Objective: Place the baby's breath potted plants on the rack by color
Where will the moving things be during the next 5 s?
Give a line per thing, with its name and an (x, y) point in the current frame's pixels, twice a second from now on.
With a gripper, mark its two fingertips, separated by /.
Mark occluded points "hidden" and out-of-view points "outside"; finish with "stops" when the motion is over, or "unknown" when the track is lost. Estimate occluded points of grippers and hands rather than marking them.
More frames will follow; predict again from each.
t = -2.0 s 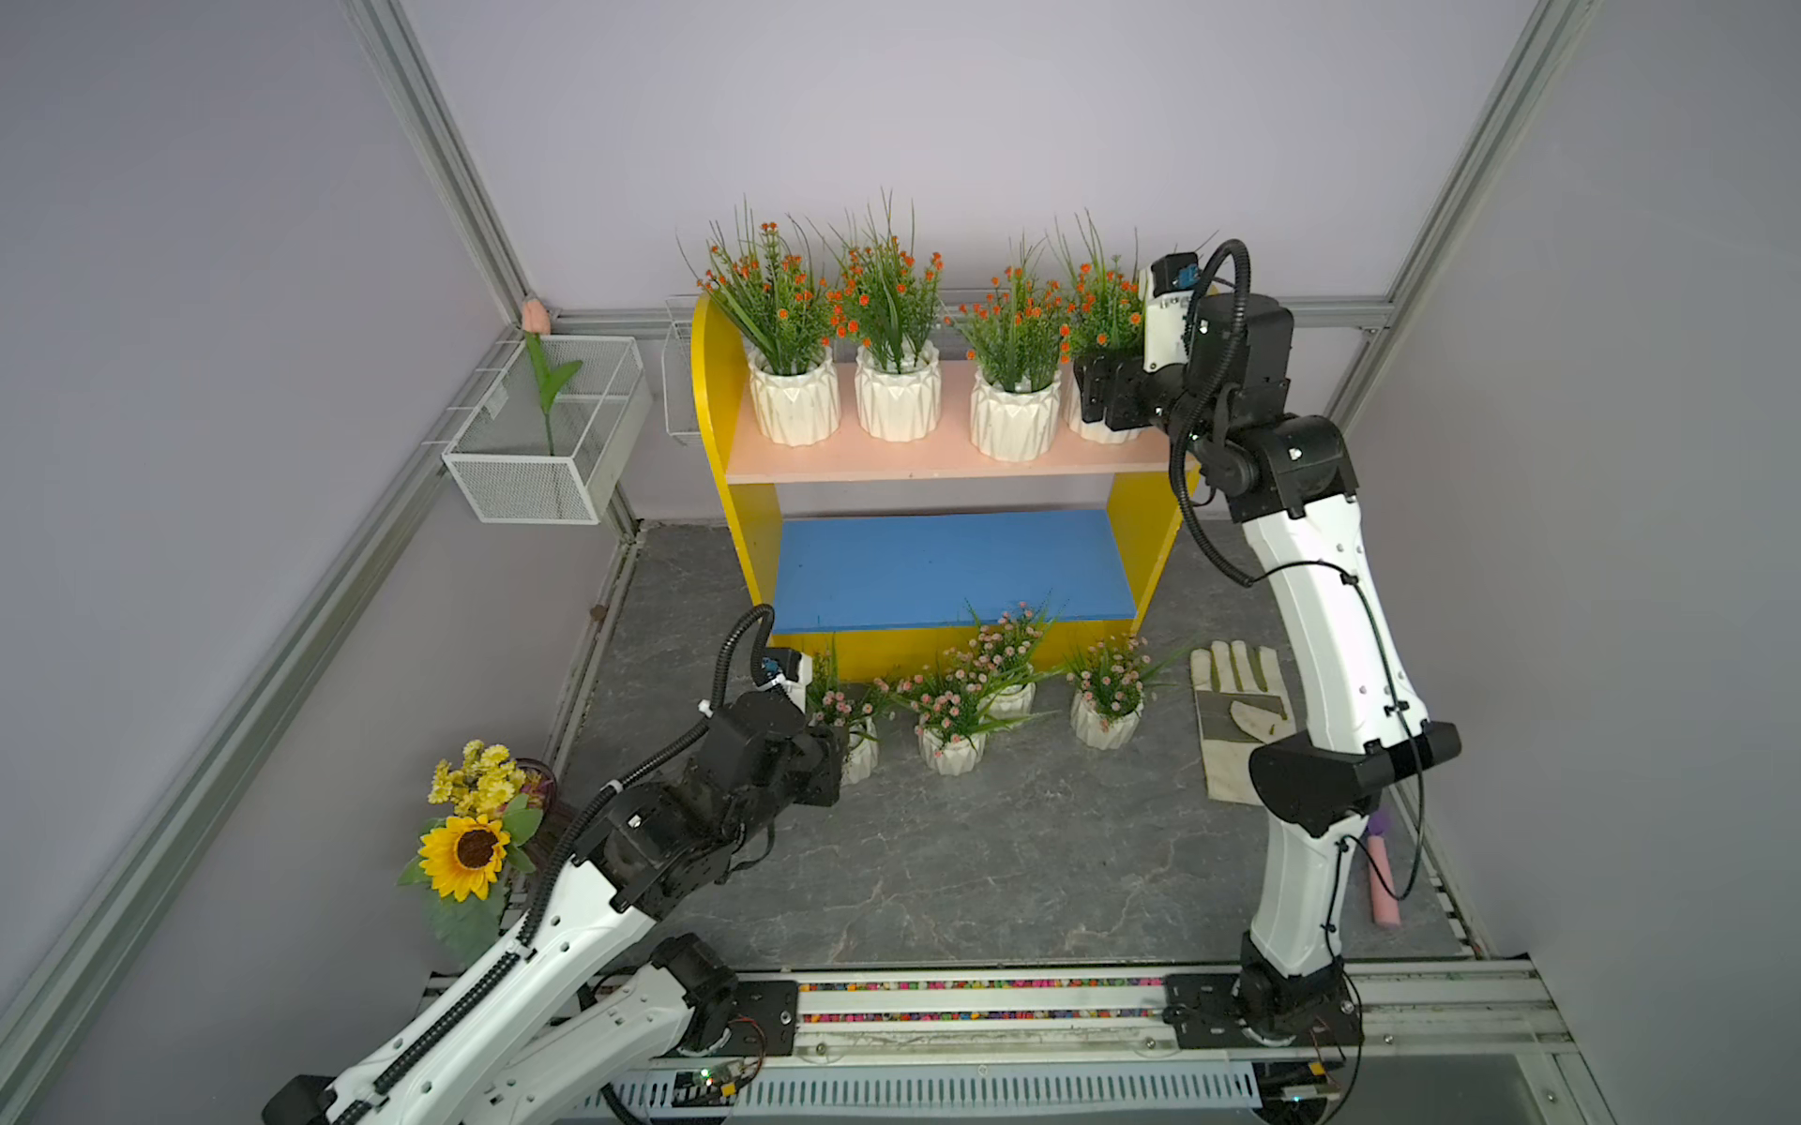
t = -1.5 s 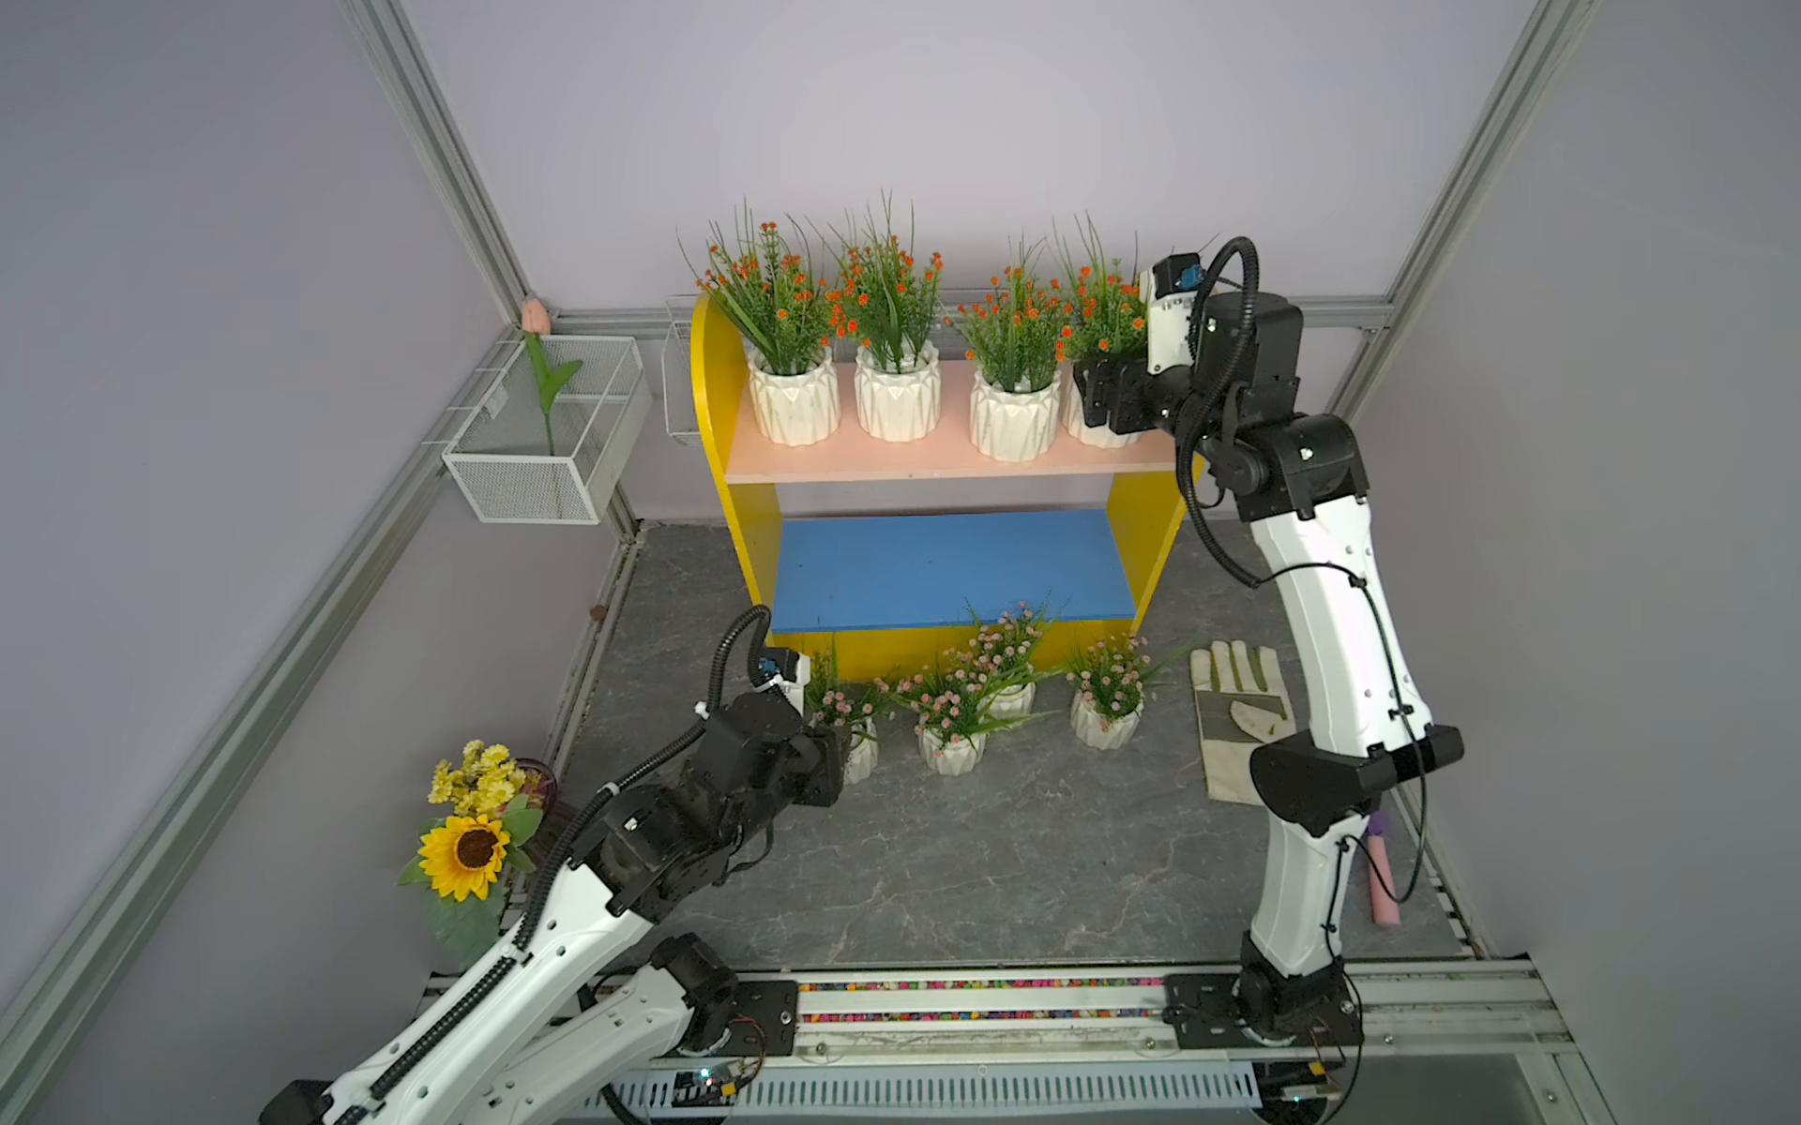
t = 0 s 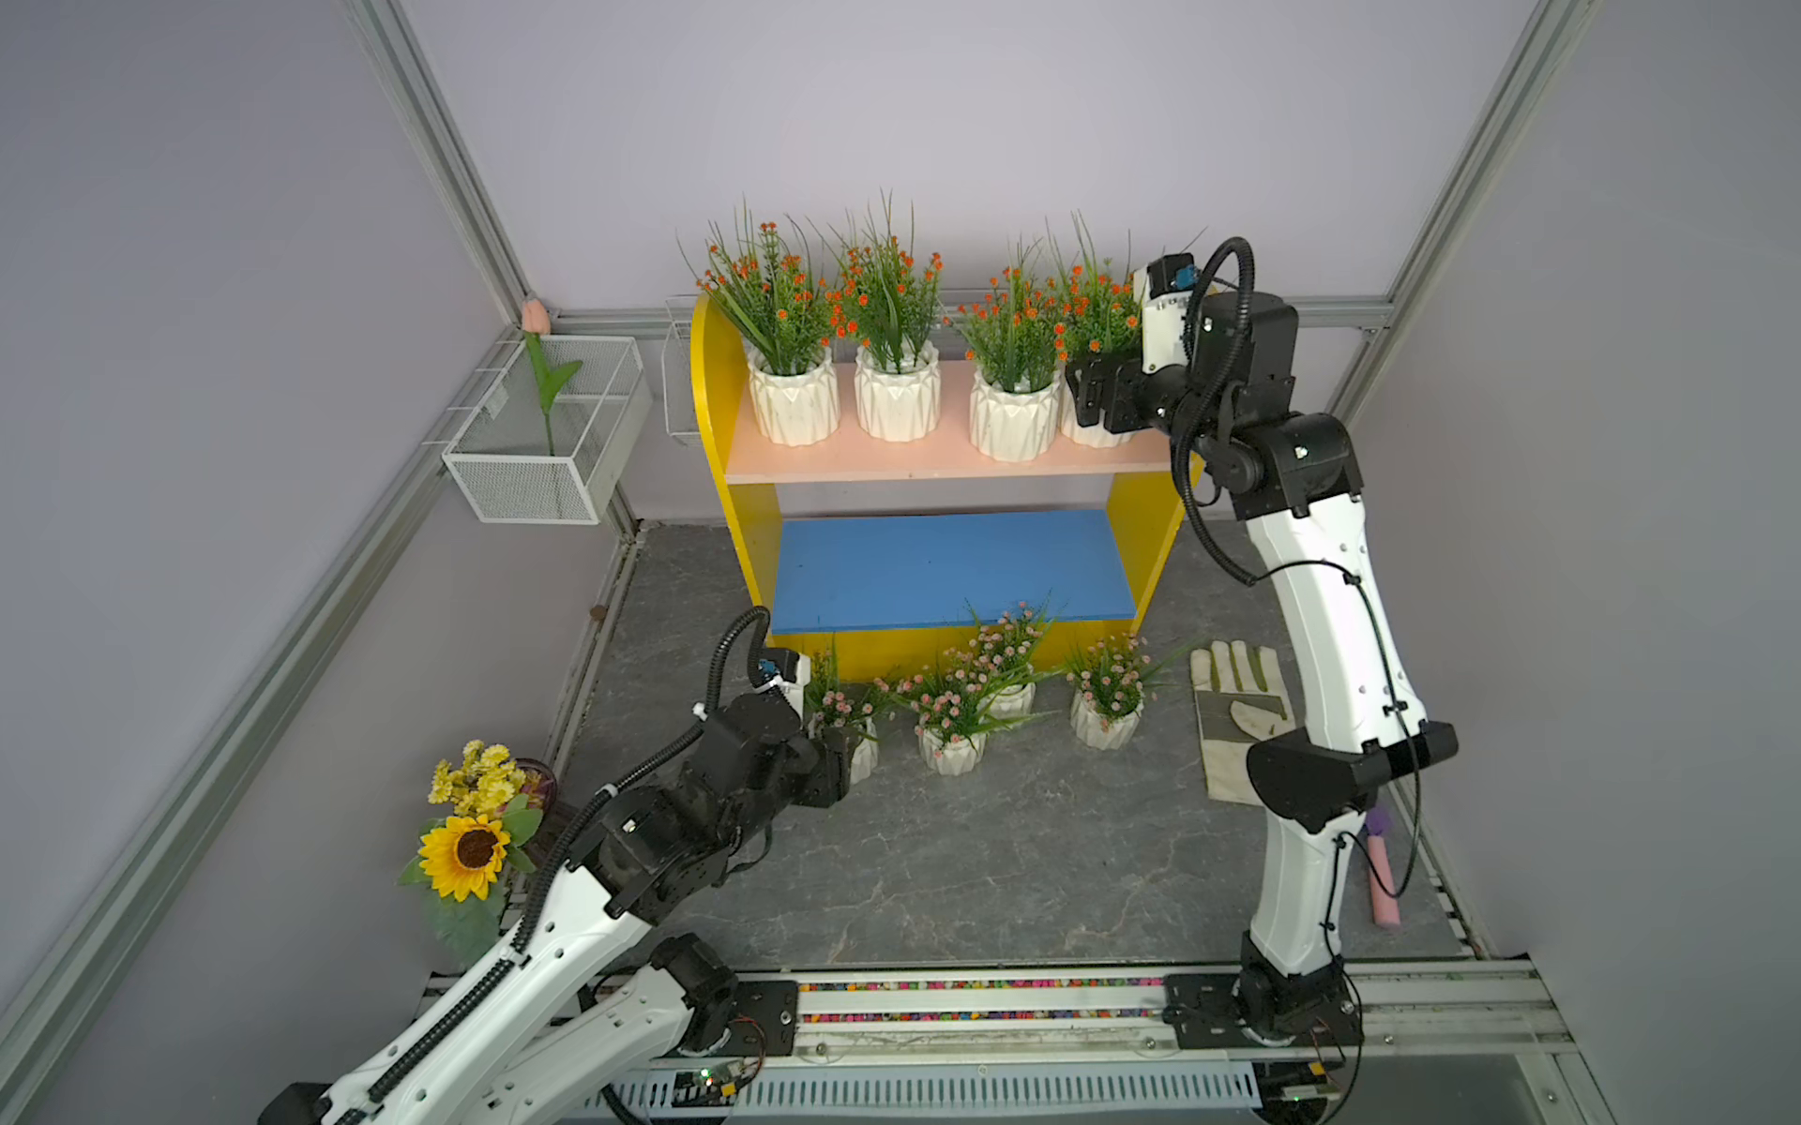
robot's right gripper: (1070, 368)/(1145, 357) (1071, 368)/(1143, 357) (1073, 374)/(1144, 361) (1072, 371)/(1143, 358) (1078, 366)/(1151, 355) (1079, 367)/(1152, 355) (1068, 385)/(1145, 373) (1068, 405)/(1145, 392) (1082, 424)/(1162, 411) (1094, 473)/(1163, 459) (1086, 558)/(1153, 545)

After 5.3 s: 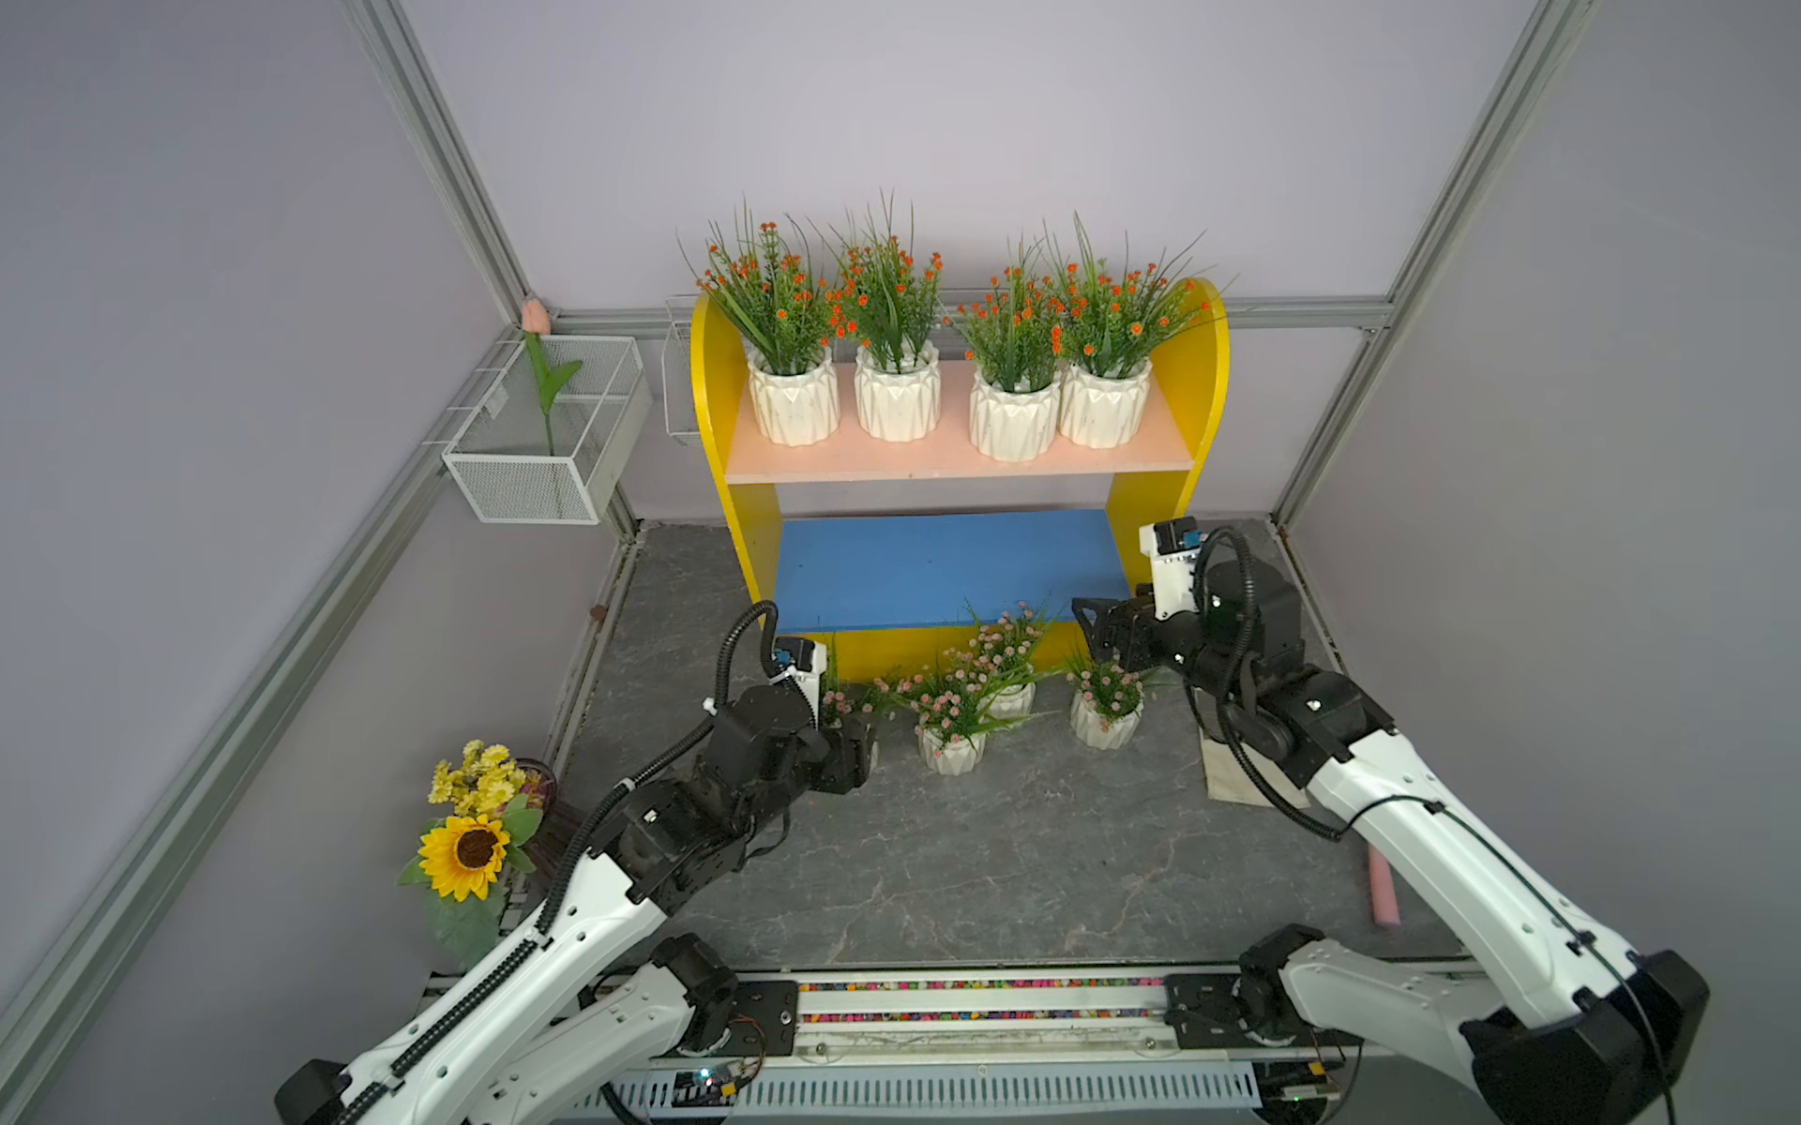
robot's left gripper: (822, 715)/(875, 719) (820, 706)/(874, 711) (806, 719)/(858, 720) (759, 774)/(803, 763) (756, 784)/(791, 767) (775, 753)/(803, 742) (794, 745)/(818, 738) (804, 744)/(823, 739) (811, 744)/(825, 741) (814, 742)/(820, 741) (805, 748)/(811, 746)
robot's right gripper: (1073, 603)/(1136, 590) (1071, 630)/(1131, 615) (1073, 705)/(1132, 688) (1032, 768)/(1086, 743) stops

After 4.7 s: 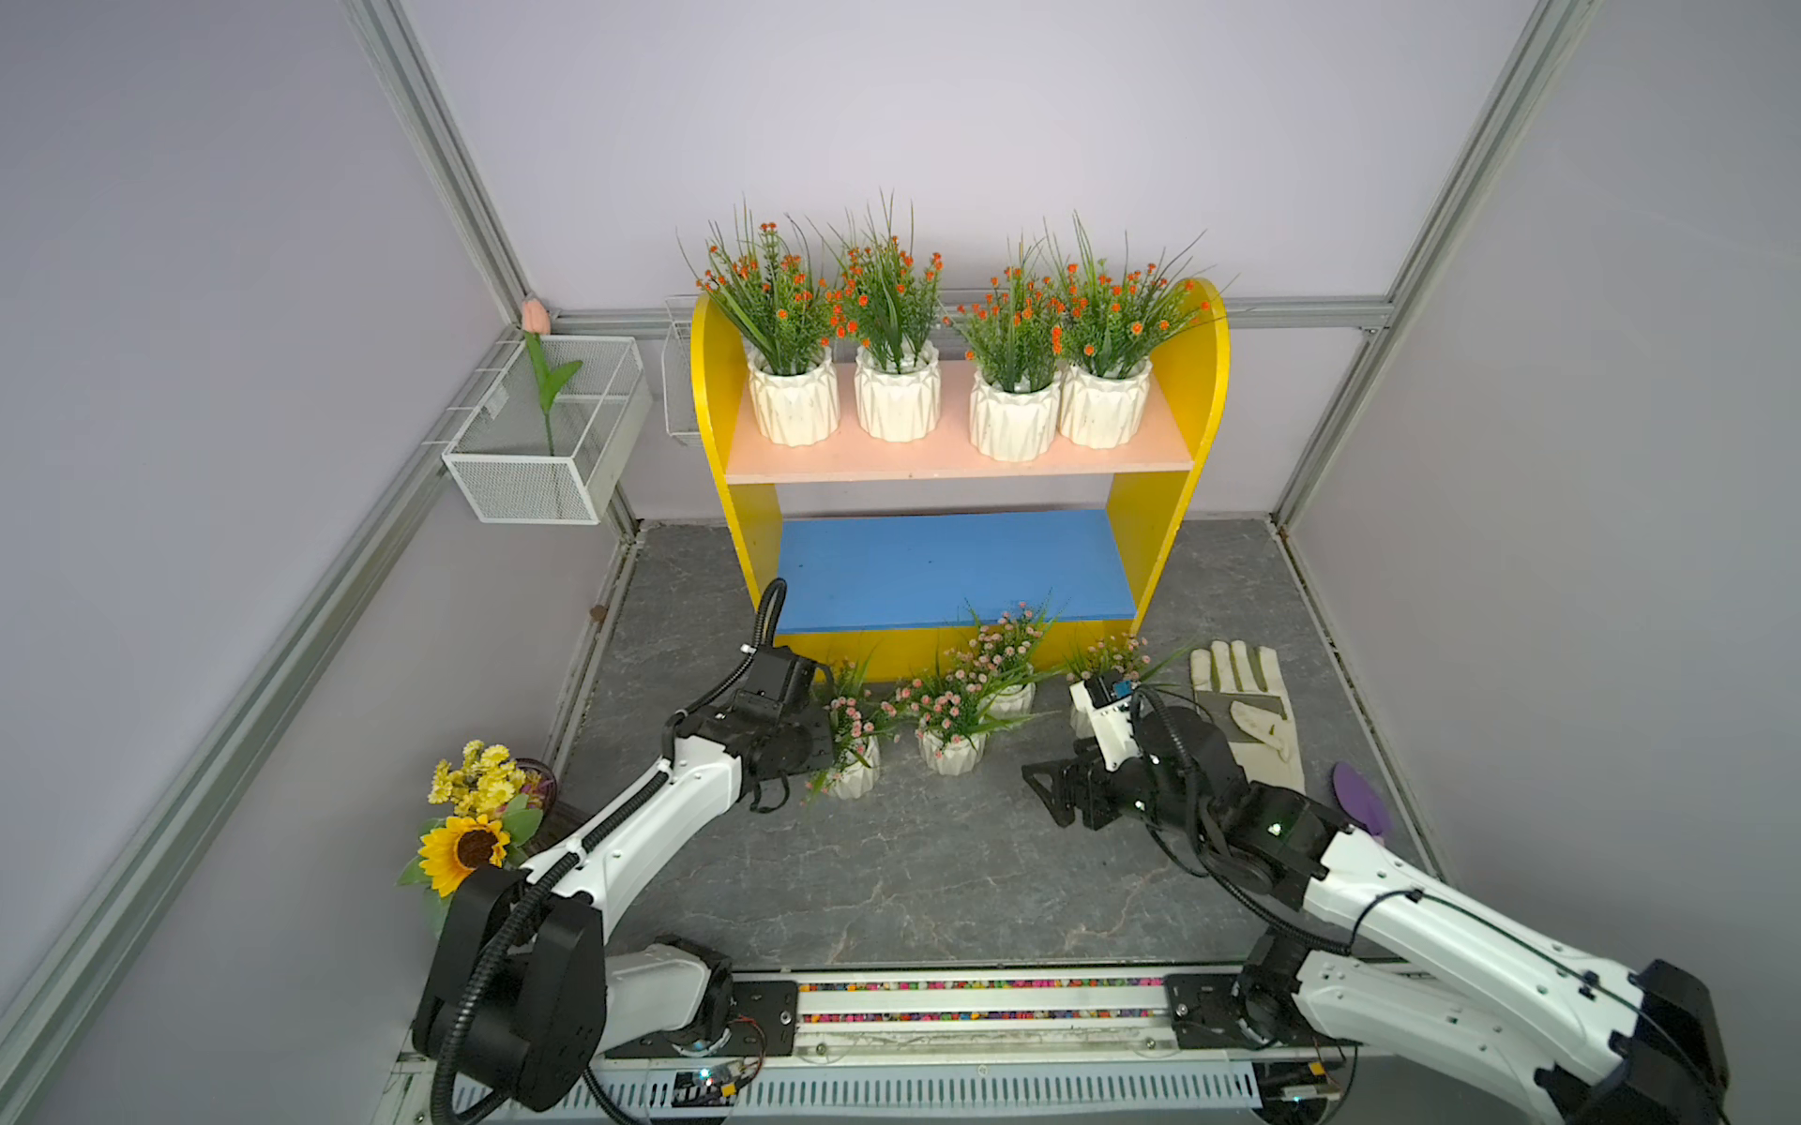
robot's right gripper: (1023, 771)/(1074, 747) (1023, 773)/(1073, 747) (988, 820)/(1029, 773) (945, 826)/(980, 766) (918, 826)/(949, 759) (885, 806)/(914, 734) (873, 788)/(904, 715) (864, 782)/(897, 711) (854, 777)/(889, 710) (857, 763)/(896, 705) (911, 776)/(953, 720)

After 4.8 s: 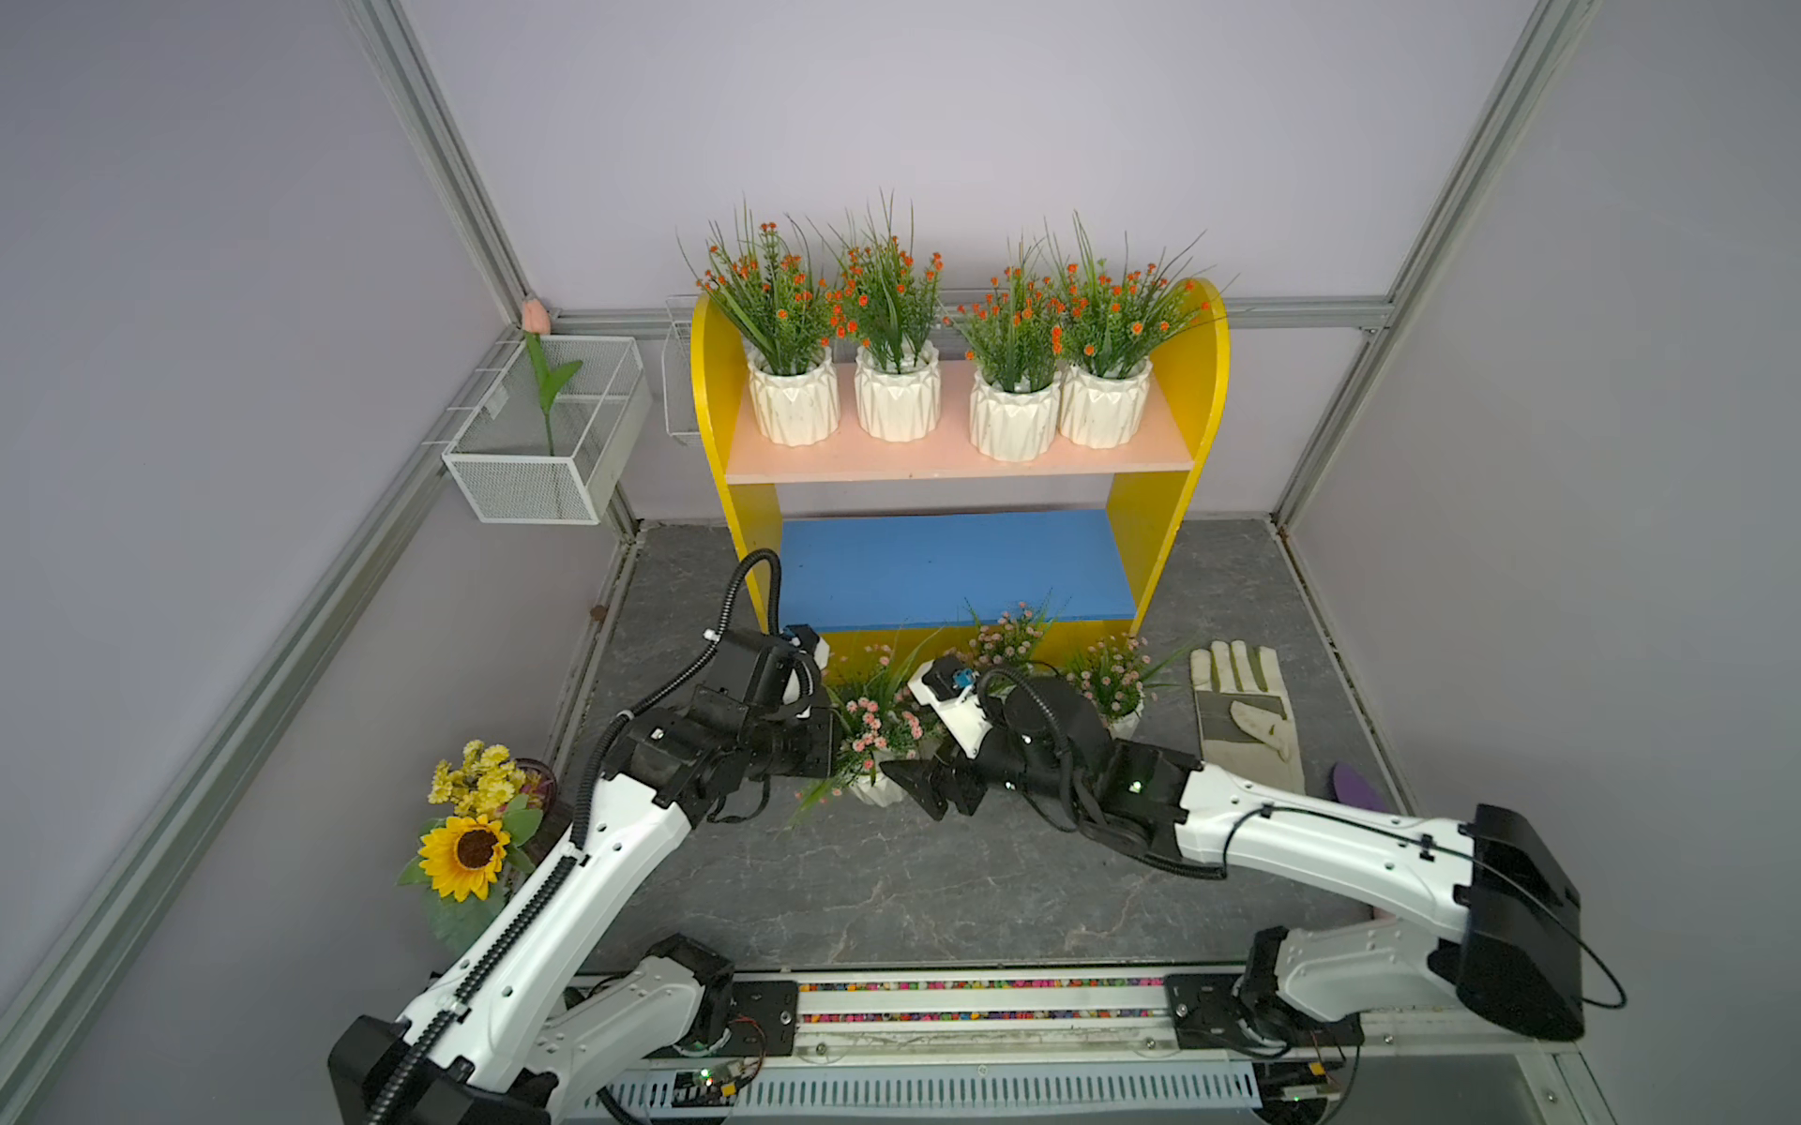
pink-flowered plant in white pot: (875, 737) (876, 745) (878, 752) (889, 759) (894, 762) (893, 765) (891, 769) (889, 780) (907, 798) (956, 763) (1007, 734)
robot's left gripper: (838, 738)/(844, 738) (833, 747)/(839, 747) (839, 758)/(845, 759) (854, 765)/(860, 766) (862, 763)/(868, 764) (861, 767)/(867, 768) (857, 772)/(863, 773) (854, 769)/(860, 770) (859, 749)/(861, 749) (820, 752)/(858, 756) (833, 743)/(900, 756)
robot's right gripper: (882, 766)/(923, 709) (934, 783)/(979, 738) (923, 779)/(954, 754) (916, 771)/(944, 750) (911, 770)/(936, 751) (915, 756)/(922, 752) (907, 770)/(921, 760) (904, 771)/(912, 766) (919, 800)/(925, 796) (977, 741)/(983, 737) (1026, 720)/(1032, 717)

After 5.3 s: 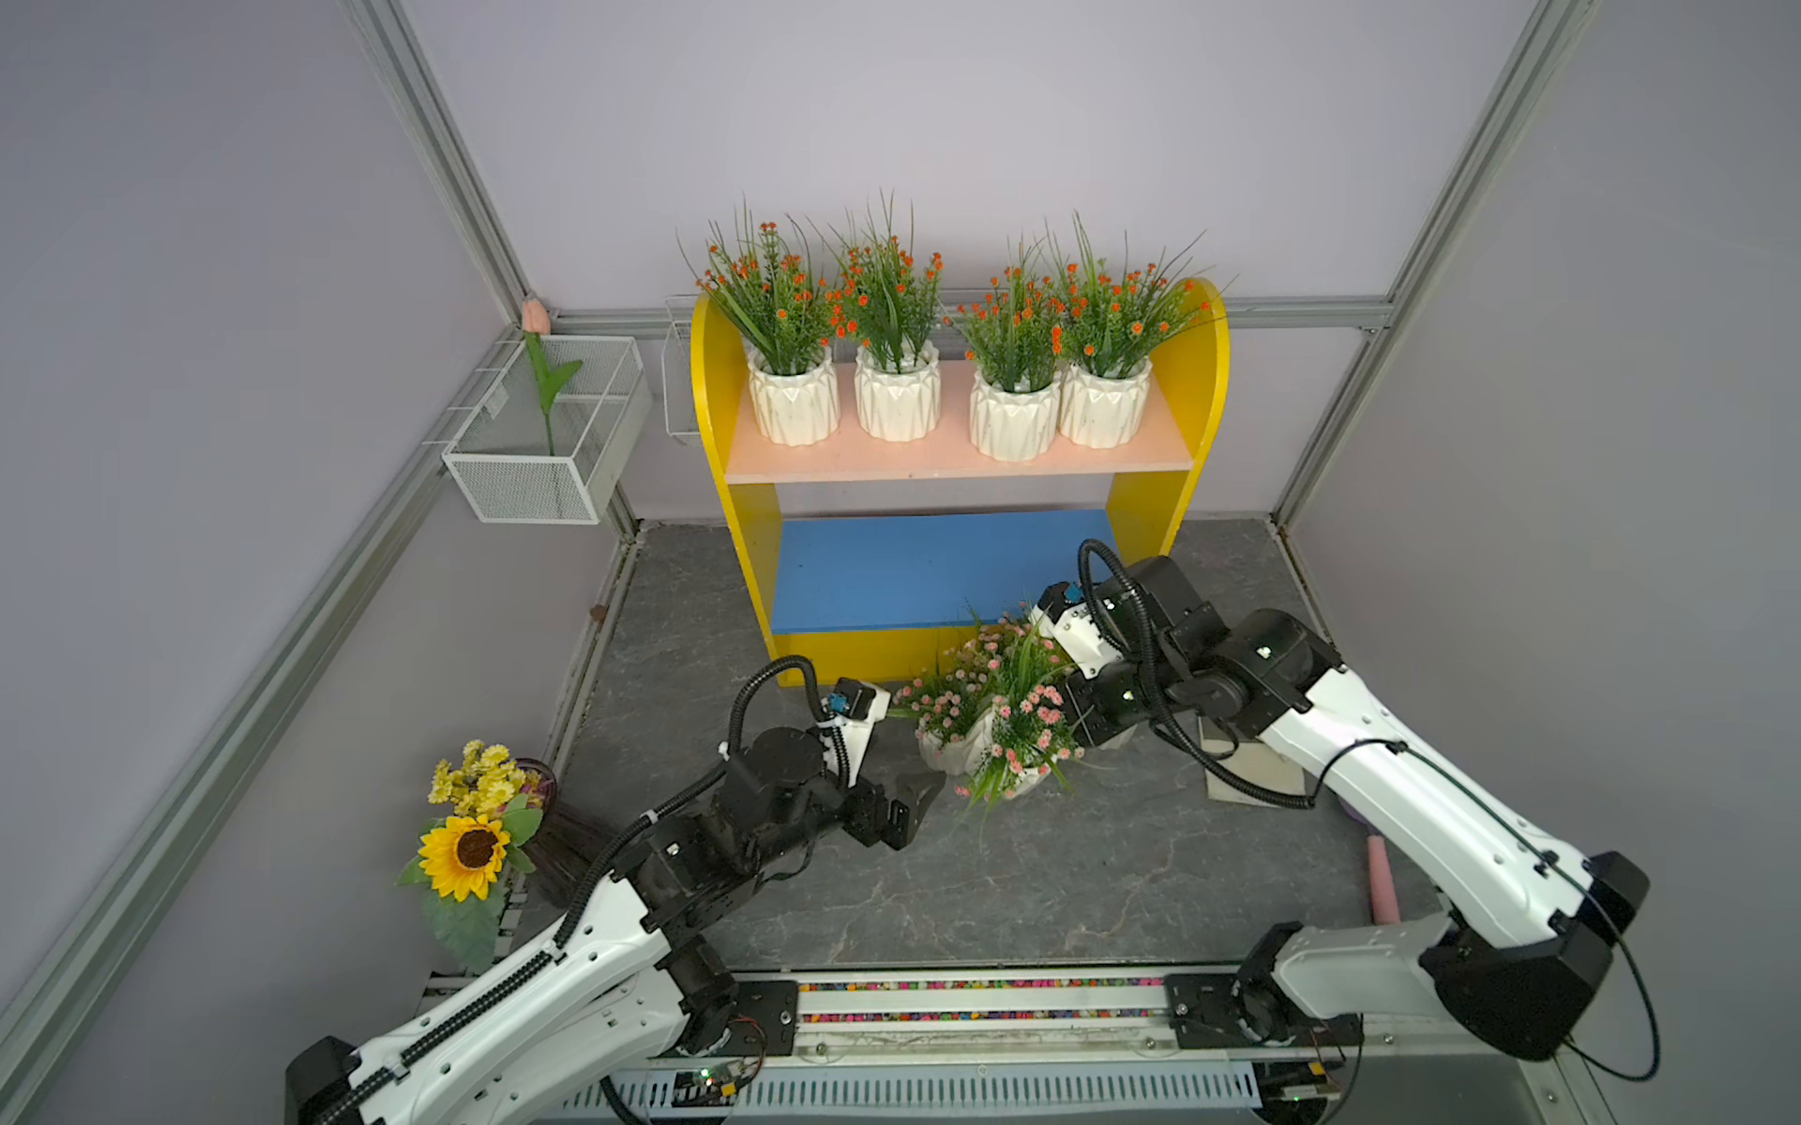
pink-flowered plant in white pot: (1024, 726) (1030, 726) (1026, 732) (1022, 735) (1005, 719) (972, 676) (934, 628) (879, 569) (850, 542) (831, 536) (817, 534)
robot's left gripper: (878, 739)/(941, 777) (937, 740)/(997, 806) (961, 732)/(1020, 801) (982, 733)/(1039, 803) (987, 733)/(1039, 796) (963, 724)/(1021, 778) (879, 637)/(951, 664) (842, 600)/(911, 610) (826, 564)/(892, 566) (803, 561)/(866, 554) (790, 559)/(851, 544)
robot's right gripper: (1042, 716)/(1048, 713) (1048, 717)/(1054, 714) (1045, 725)/(1051, 722) (1038, 735)/(1043, 732) (1035, 736)/(1041, 733) (1034, 718)/(1054, 709) (1102, 728)/(1132, 718) (1117, 759)/(1148, 751) (1121, 773)/(1151, 765) stops

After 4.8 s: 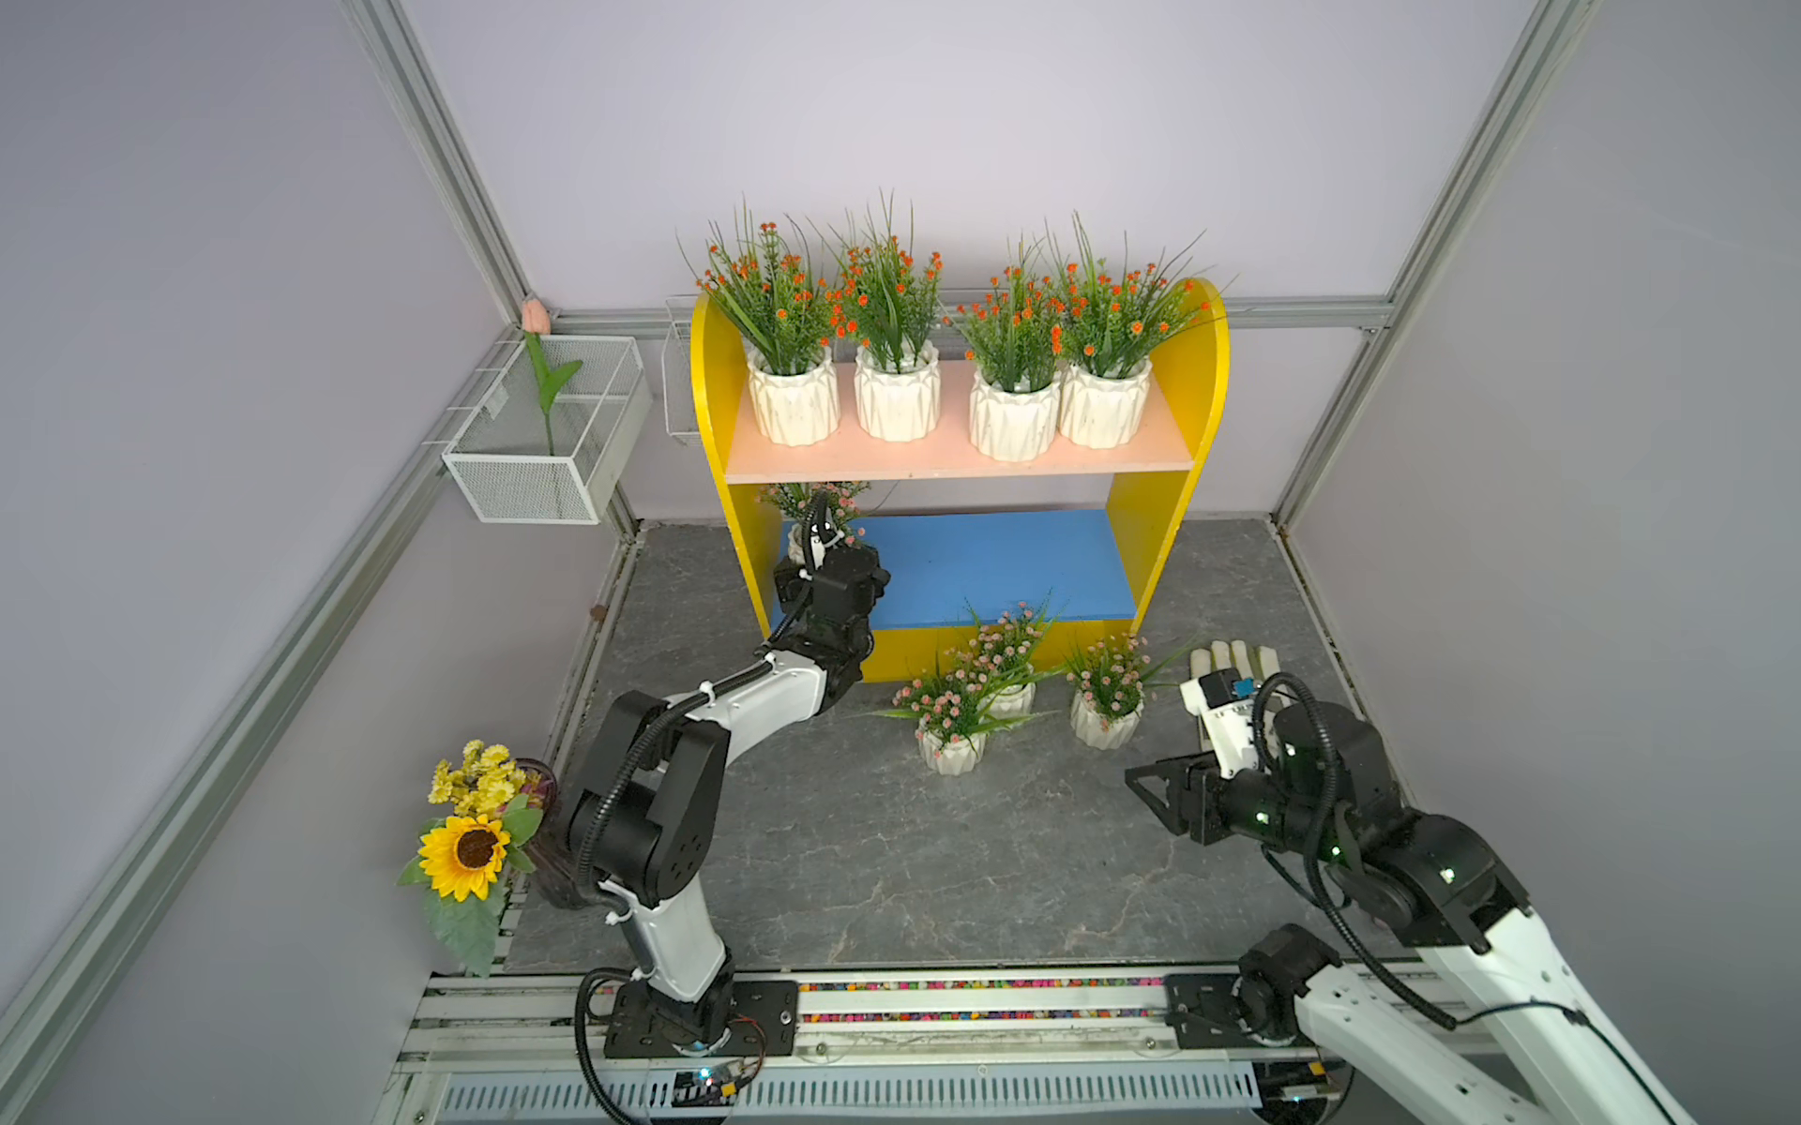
robot's left gripper: (792, 559)/(854, 547) (788, 561)/(848, 544) (784, 561)/(850, 541) (789, 563)/(858, 542) (786, 590)/(860, 573) (785, 645)/(859, 632) (782, 659)/(856, 646) (779, 664)/(853, 651) (778, 662)/(852, 649) (774, 664)/(849, 651) (788, 676)/(862, 668)
robot's right gripper: (1126, 776)/(1157, 767) (1124, 780)/(1161, 770) (1119, 779)/(1163, 768) (1113, 773)/(1160, 763) (1096, 769)/(1139, 761) (1033, 766)/(1064, 759) (999, 741)/(1021, 736) (974, 712)/(992, 708) stops

